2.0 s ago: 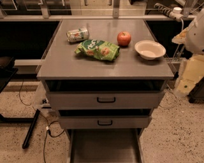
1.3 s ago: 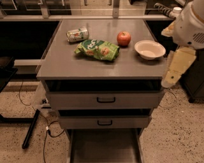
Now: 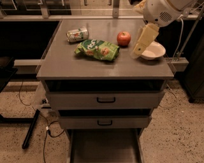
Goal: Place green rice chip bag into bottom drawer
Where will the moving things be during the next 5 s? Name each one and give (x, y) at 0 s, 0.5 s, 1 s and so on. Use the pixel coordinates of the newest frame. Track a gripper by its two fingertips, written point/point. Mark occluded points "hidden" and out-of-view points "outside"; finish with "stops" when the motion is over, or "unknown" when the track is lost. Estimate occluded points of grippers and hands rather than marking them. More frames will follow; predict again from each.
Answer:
robot gripper: (134, 56)/(133, 9) (129, 56)/(130, 10) (121, 57)/(124, 18) (114, 59)/(120, 27) (112, 61)/(119, 31) (109, 62)/(119, 32) (106, 62)/(117, 33) (102, 59)/(115, 31) (100, 59)/(113, 32) (99, 58)/(112, 33) (99, 59)/(112, 35)

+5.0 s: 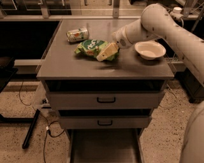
green rice chip bag: (98, 50) (98, 50) (98, 49) (97, 48) (97, 48) (99, 45) (104, 41) (119, 46) (135, 56) (143, 70) (144, 80)
robot gripper: (99, 59)/(112, 35) (99, 55)/(106, 40) (99, 53)/(103, 43) (100, 52)/(102, 43) (100, 50)/(102, 44) (103, 47)/(105, 42) (109, 43)/(110, 38) (126, 48)/(127, 42) (142, 58)/(143, 51) (151, 72)/(152, 64) (153, 82)/(154, 74)

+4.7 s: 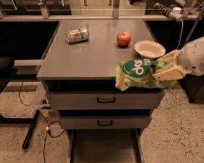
green rice chip bag: (144, 74) (144, 83) (142, 88) (134, 101) (127, 114) (125, 119) (123, 121) (121, 124) (119, 129) (119, 131) (120, 136)
robot gripper: (153, 76)/(154, 69) (153, 84)/(154, 77) (150, 90)/(151, 82) (142, 104)/(143, 97) (135, 118)/(136, 111) (134, 125)/(135, 116) (132, 128)/(133, 119) (130, 131)/(131, 122) (127, 135)/(128, 126) (127, 138)/(128, 129) (127, 142)/(128, 133)

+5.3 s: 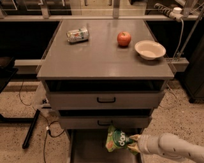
green rice chip bag: (120, 140) (123, 144) (123, 146) (122, 146) (121, 148) (119, 147) (116, 146) (115, 144) stops
robot gripper: (127, 146)/(129, 138) (131, 151)/(132, 143) (130, 153)/(131, 145) (129, 153)/(130, 144) (128, 155)/(129, 146) (126, 153)/(127, 145) (123, 151)/(124, 144) (121, 149)/(122, 142) (120, 147)/(121, 141) stops

